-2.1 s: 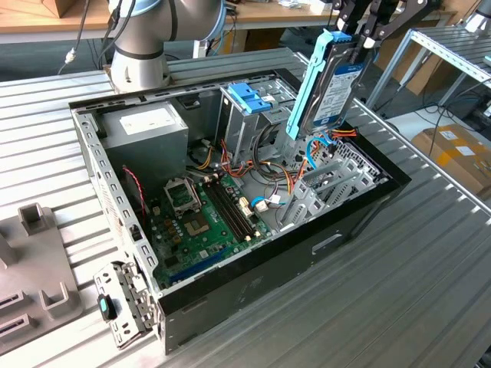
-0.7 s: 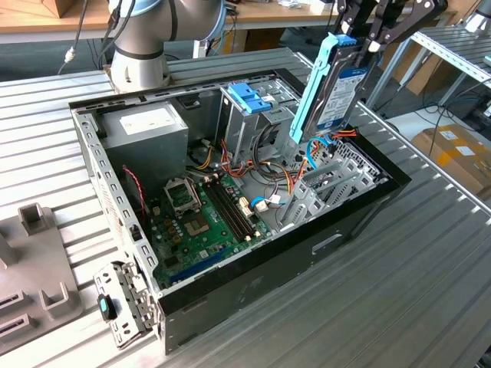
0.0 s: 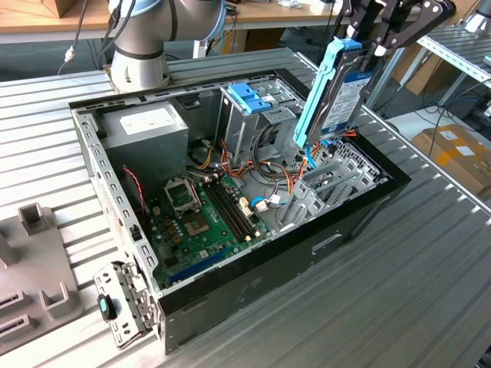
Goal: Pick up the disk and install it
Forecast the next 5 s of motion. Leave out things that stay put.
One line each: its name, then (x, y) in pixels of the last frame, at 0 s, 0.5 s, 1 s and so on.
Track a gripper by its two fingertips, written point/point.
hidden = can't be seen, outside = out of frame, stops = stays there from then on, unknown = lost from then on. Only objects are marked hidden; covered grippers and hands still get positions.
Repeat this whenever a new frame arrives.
hard disk in blue caddy: (336, 93) (341, 97) (347, 101) (352, 108) (357, 114) (356, 120) (352, 127) (351, 130) stops
gripper: (355, 59)/(369, 70) (360, 63)/(374, 74) (367, 69)/(382, 79) (375, 75)/(390, 86) (380, 79)/(396, 90) (377, 86)/(392, 97) (373, 94)/(387, 105) stops

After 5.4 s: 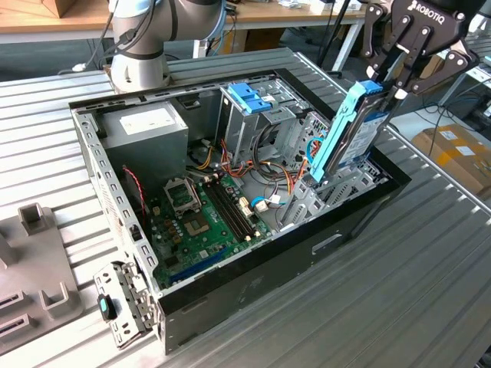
hard disk in blue caddy: (352, 131) (350, 133) (348, 134) (346, 136) (345, 138) (344, 139) (343, 142) (339, 148) (334, 155) (331, 162) (325, 171)
gripper: (372, 97)/(387, 109) (370, 100)/(385, 112) (368, 101)/(382, 112) (366, 103)/(379, 114) (364, 105)/(378, 116) (364, 106)/(378, 117) (362, 111)/(375, 122) (358, 117)/(371, 128) (353, 126)/(365, 137) (349, 133)/(361, 144) (343, 142)/(355, 153)

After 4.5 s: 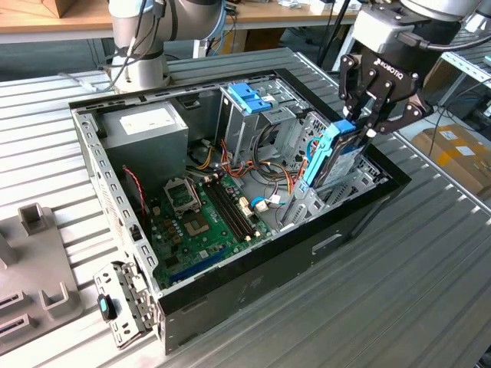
hard disk in blue caddy: (331, 162) (325, 171) (322, 175) (319, 181) (311, 194) stops
gripper: (349, 133)/(361, 144) (343, 142)/(355, 153) (340, 147)/(351, 158) (340, 148)/(351, 159) (337, 145)/(354, 161) (335, 148)/(352, 164) (331, 154)/(347, 170) stops

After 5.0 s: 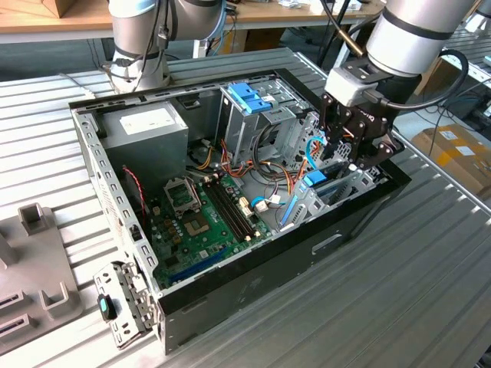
gripper: (330, 157)/(346, 173) (333, 151)/(350, 167) (334, 149)/(351, 165) (335, 148)/(352, 164) (335, 148)/(352, 164) (335, 148)/(352, 164) (333, 147)/(350, 163) stops

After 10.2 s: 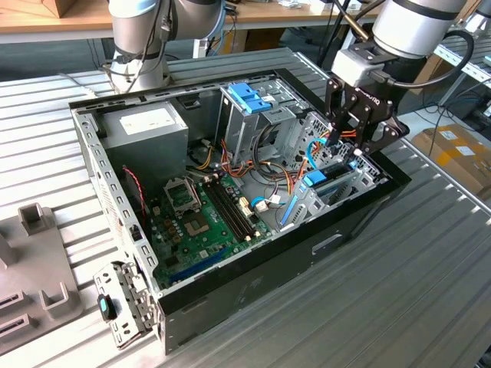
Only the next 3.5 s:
gripper: (334, 143)/(351, 159) (336, 142)/(352, 157) (337, 143)/(353, 158) (338, 144)/(354, 159) (339, 146)/(352, 158) (344, 151)/(347, 153) stops

